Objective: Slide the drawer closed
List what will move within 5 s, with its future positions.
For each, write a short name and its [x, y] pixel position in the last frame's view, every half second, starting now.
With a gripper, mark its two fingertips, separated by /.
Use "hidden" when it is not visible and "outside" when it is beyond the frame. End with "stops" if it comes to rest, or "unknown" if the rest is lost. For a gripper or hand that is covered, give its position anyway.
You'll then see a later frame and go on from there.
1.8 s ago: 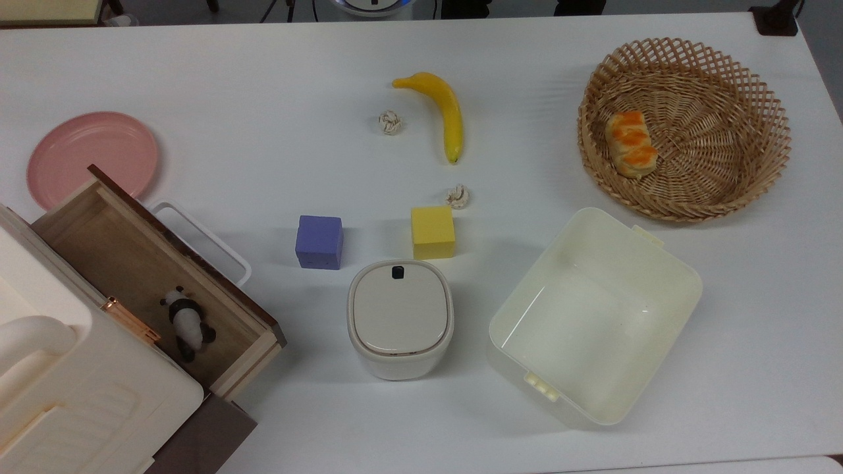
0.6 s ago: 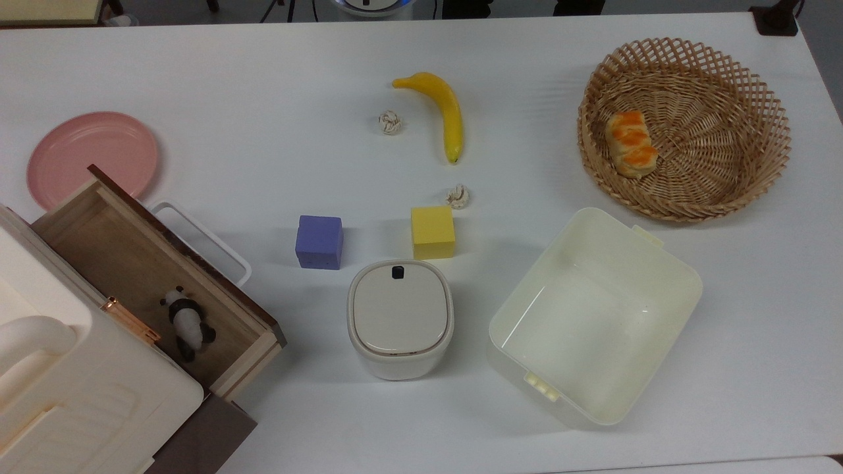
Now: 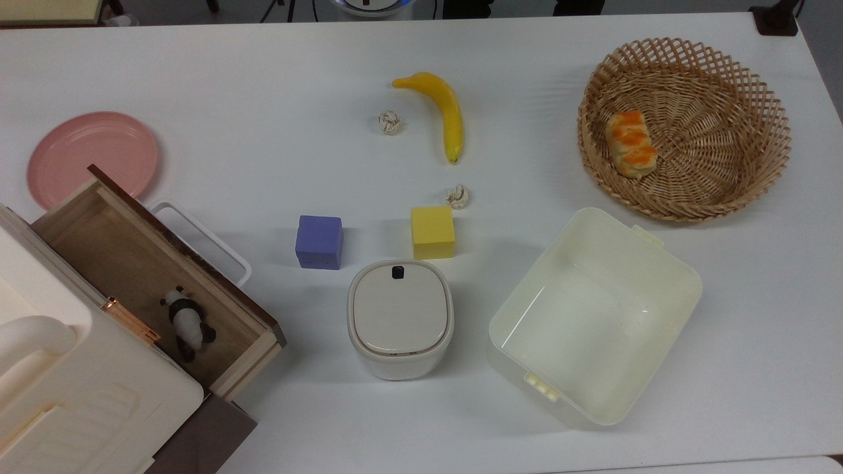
gripper: [286, 3]/[362, 3] [286, 3]/[362, 3] [289, 3]/[365, 4] [288, 12]/[366, 16] [308, 25]/[350, 27] [329, 29]/[330, 29] [332, 46]/[333, 46] [297, 111]/[297, 112] [274, 181]/[275, 182] [253, 227]/[254, 227] [244, 250]/[244, 250]

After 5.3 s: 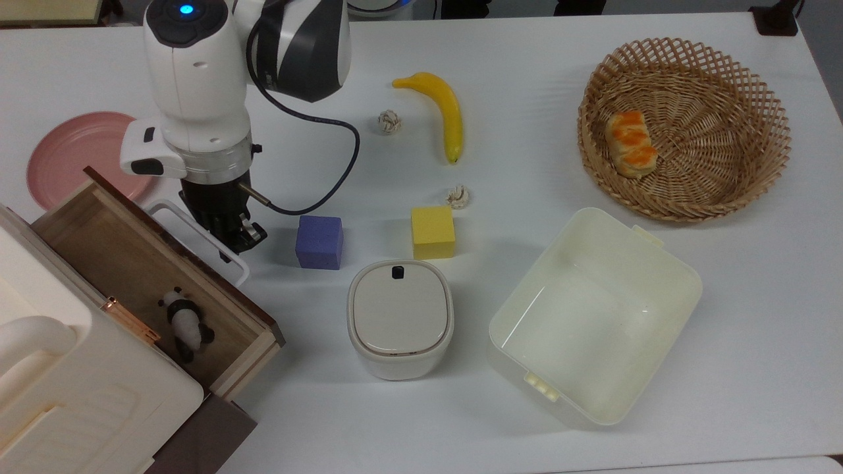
wooden drawer with white handle: [149, 291] [132, 305] [110, 324] [95, 338] [89, 343] stops
gripper: [229, 261]/[229, 261] [208, 275]/[209, 275] [176, 308]/[176, 309] [155, 320]/[156, 321] [149, 321]/[150, 322] [148, 321]/[149, 321] [202, 304]/[203, 304] [334, 217]/[335, 217] [363, 97]/[364, 97] [354, 27]/[357, 27] [317, 23]/[371, 25]

